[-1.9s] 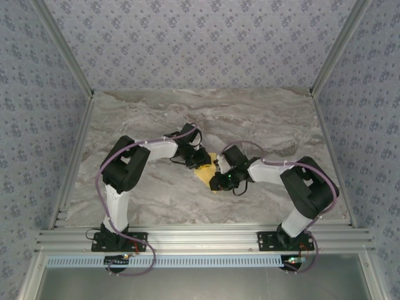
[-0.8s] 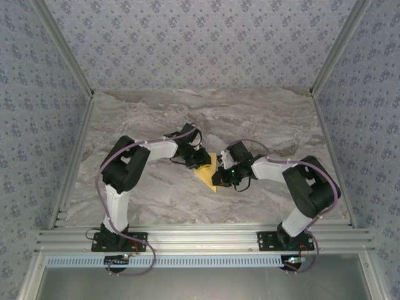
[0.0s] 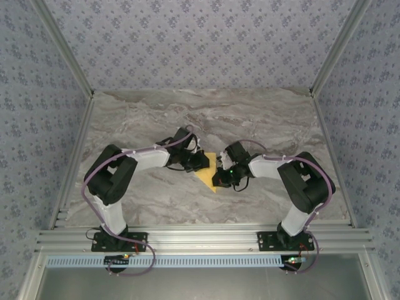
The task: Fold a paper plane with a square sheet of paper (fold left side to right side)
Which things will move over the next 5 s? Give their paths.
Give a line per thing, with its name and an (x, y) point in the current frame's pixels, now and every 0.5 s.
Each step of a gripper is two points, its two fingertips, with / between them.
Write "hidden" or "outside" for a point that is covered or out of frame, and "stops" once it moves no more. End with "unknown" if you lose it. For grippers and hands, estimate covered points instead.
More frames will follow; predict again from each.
robot's left gripper: (209, 167)/(209, 167) (211, 175)/(211, 175) (210, 176)/(210, 176) (205, 163)/(205, 163) (199, 152)/(200, 152) (187, 141)/(190, 139) (202, 155)/(207, 152) (198, 157)/(205, 154) (199, 159)/(206, 155) (203, 160)/(209, 157) (209, 155)/(209, 155)
robot's right gripper: (213, 186)/(213, 186) (213, 186)/(214, 186) (214, 186)/(214, 186) (214, 186)/(214, 186) (214, 186)/(214, 186) (213, 184)/(216, 185) (215, 168)/(224, 170) (212, 165)/(217, 166) (215, 165)/(215, 165) (217, 165)/(217, 165) (222, 161)/(227, 163)

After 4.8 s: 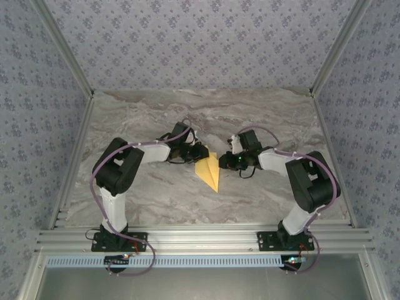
yellow folded paper: (208, 168) (211, 152) (213, 143) (212, 141) (214, 150) (213, 160) (207, 167) (205, 169) (206, 168) stops
robot's left gripper: (207, 157)/(209, 156) (210, 147)/(210, 147) (211, 125)/(211, 125) (209, 128)/(212, 126) (171, 127)/(182, 125) (152, 139)/(166, 137) (152, 148)/(166, 142) (180, 164)/(191, 157) (194, 167)/(200, 164) (201, 160)/(201, 160) (202, 162)/(202, 162)
robot's right gripper: (218, 165)/(220, 165) (223, 155)/(231, 162) (215, 148)/(219, 153) (212, 150)/(212, 150) (210, 157)/(212, 156) (219, 164)/(220, 163) (204, 183)/(216, 173) (212, 160)/(232, 157) (221, 157)/(235, 160) (215, 160)/(224, 161) (210, 156)/(215, 157)

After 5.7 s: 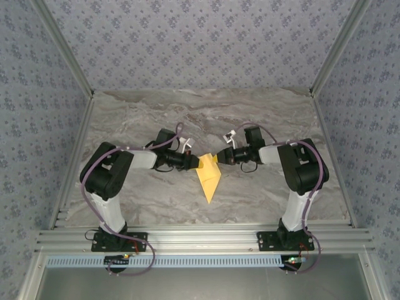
robot's left gripper: (202, 166)/(202, 166) (202, 165)/(202, 165) (198, 166)/(202, 164) (190, 161)/(198, 162) (199, 184)/(209, 188) (203, 185)/(215, 190) (200, 185)/(211, 189) (201, 185)/(207, 188) (207, 186)/(208, 186) (208, 183)/(209, 183) (203, 184)/(203, 184)
robot's right gripper: (213, 160)/(213, 160) (214, 161)/(215, 161) (216, 163)/(216, 163) (219, 159)/(219, 160) (212, 160)/(213, 160) (212, 161)/(212, 161) (212, 161)/(212, 161) (212, 161)/(212, 161) (212, 158)/(214, 160) (225, 150)/(235, 155) (216, 158)/(225, 161)

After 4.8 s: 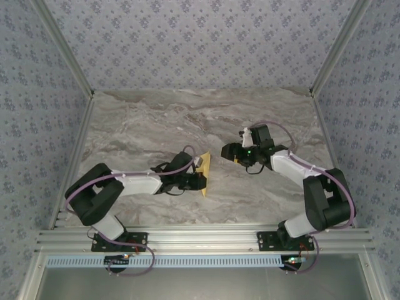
robot's left gripper: (206, 183)/(206, 183) (206, 184)/(206, 184) (207, 183)/(207, 183) (206, 183)/(206, 183) (205, 184)/(207, 183) (194, 176)/(200, 173) (195, 170)/(199, 167) (198, 169)/(201, 167) stops
robot's right gripper: (220, 155)/(230, 159) (210, 164)/(219, 167) (206, 170)/(215, 172) (204, 168)/(212, 170) (204, 168)/(212, 170) (204, 168)/(212, 170) (204, 168)/(212, 170) (204, 168)/(212, 170) (204, 168)/(212, 170) (205, 159)/(215, 164) (201, 158)/(212, 163)

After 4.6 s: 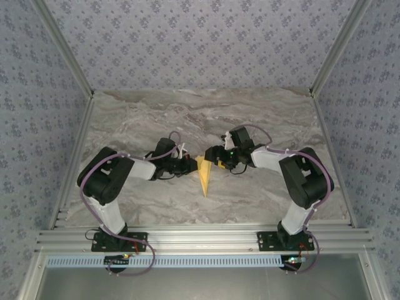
robot's left gripper: (200, 168)/(200, 168) (200, 167)/(200, 167) (198, 167)/(198, 167) (199, 167)/(199, 167) (199, 168)/(199, 168) (199, 168)/(199, 168) (199, 168)/(199, 168) (199, 168)/(199, 168) (199, 168)/(199, 168) (194, 161)/(197, 159) (207, 176)/(210, 175)
robot's right gripper: (204, 158)/(215, 163) (200, 158)/(211, 163) (199, 159)/(210, 164) (198, 160)/(210, 164) (198, 160)/(210, 164) (206, 158)/(209, 159) (204, 162)/(207, 162) (205, 163)/(208, 164) (208, 165)/(209, 166) stops

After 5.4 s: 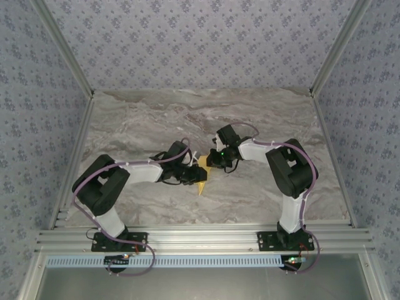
robot's right gripper: (208, 166)/(210, 166) (208, 166)/(210, 166) (210, 164)/(210, 164) (205, 172)/(206, 172) (206, 174)/(207, 174) (207, 171)/(207, 171) (212, 159)/(212, 159) (219, 145)/(219, 145) (208, 156)/(208, 156) (207, 166)/(208, 166) (208, 166)/(208, 166)

